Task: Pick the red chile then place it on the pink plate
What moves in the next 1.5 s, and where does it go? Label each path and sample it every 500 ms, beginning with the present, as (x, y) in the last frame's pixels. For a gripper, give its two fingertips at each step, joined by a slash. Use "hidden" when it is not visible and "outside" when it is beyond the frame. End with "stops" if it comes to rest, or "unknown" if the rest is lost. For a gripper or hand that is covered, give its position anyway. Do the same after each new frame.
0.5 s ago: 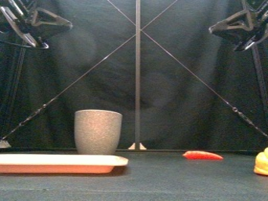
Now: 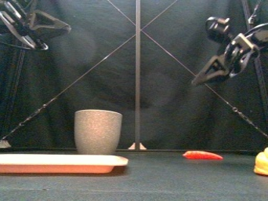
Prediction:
right gripper: (194, 84)/(192, 83) (196, 117)/(193, 116) (197, 147)/(194, 144) (199, 157)/(196, 154)

